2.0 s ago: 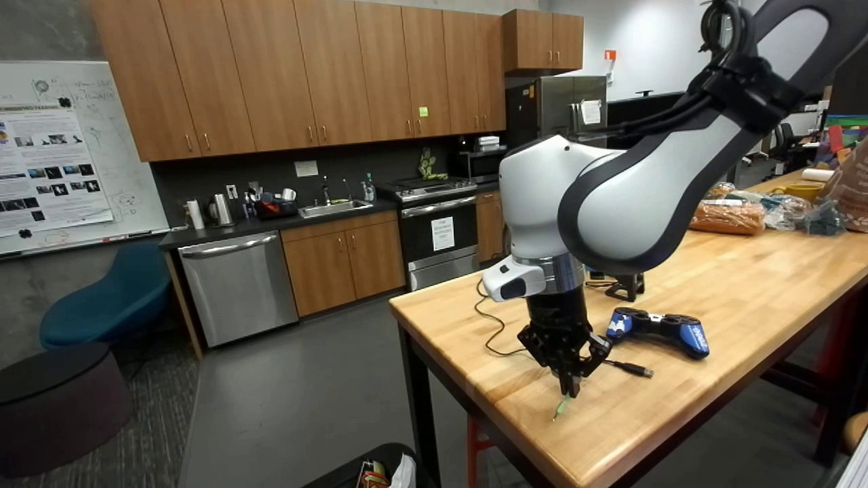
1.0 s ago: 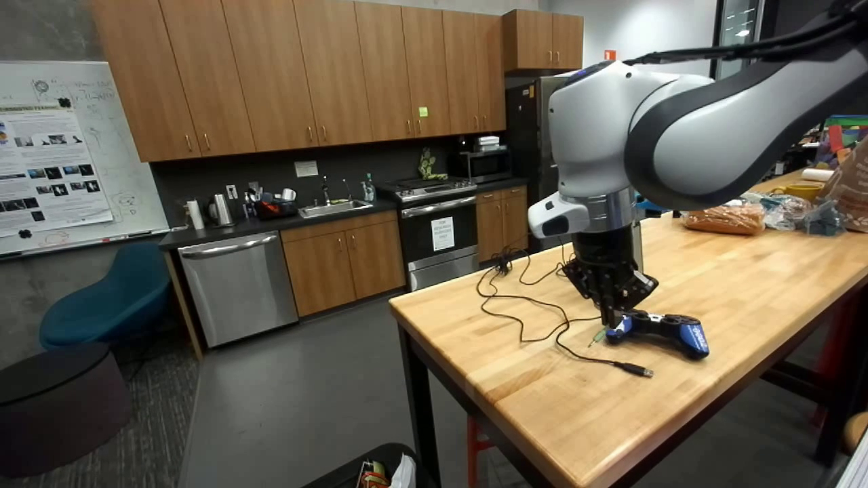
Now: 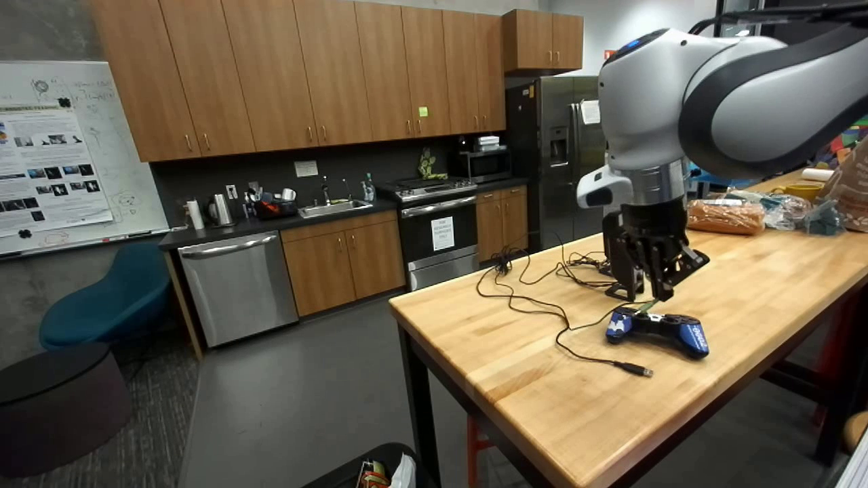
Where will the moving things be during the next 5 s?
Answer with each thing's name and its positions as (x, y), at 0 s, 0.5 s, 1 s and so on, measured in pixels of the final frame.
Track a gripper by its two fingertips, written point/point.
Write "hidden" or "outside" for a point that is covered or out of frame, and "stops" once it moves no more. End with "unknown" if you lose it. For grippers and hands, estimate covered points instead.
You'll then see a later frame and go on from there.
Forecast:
black audio cable with green plug: (560, 314) (579, 309) (597, 304) (608, 303) (612, 301) (619, 298) (606, 308) stops
gripper: (661, 297)/(664, 299) (665, 268)/(668, 270) (695, 263)/(697, 266) (707, 272)/(708, 274) (706, 262)/(705, 264) (724, 259)/(722, 261) (733, 256)/(722, 264) (720, 255)/(693, 277) (662, 273)/(647, 301) (625, 301)/(624, 330) (626, 327)/(630, 356)

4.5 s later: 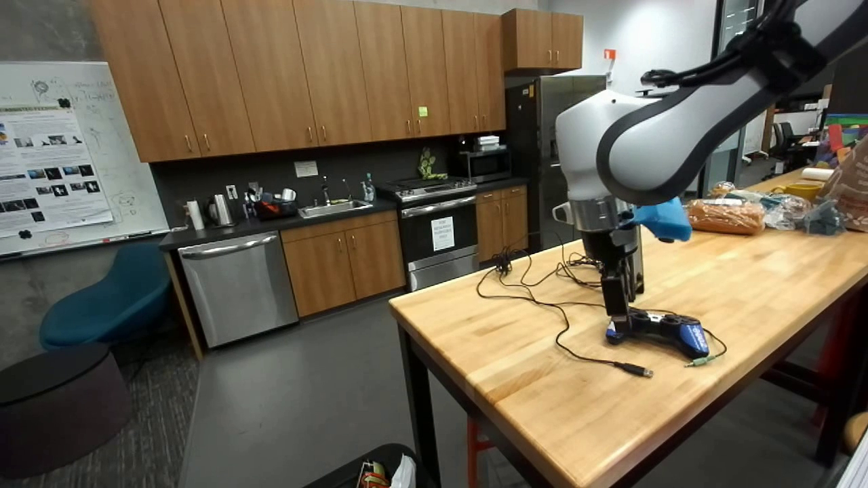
black USB cable: (559, 320) (559, 320) (559, 320) (559, 320) (559, 321) (552, 331) (544, 340) (537, 347) stops
gripper: (625, 303)/(624, 331) (627, 329)/(631, 357) (635, 347)/(642, 375) (634, 357)/(643, 385) (632, 366)/(638, 384) (631, 376)/(633, 382) (620, 397)/(624, 404) (606, 409)/(611, 417) (599, 412)/(604, 420) (594, 404)/(612, 428) (594, 371)/(622, 405)

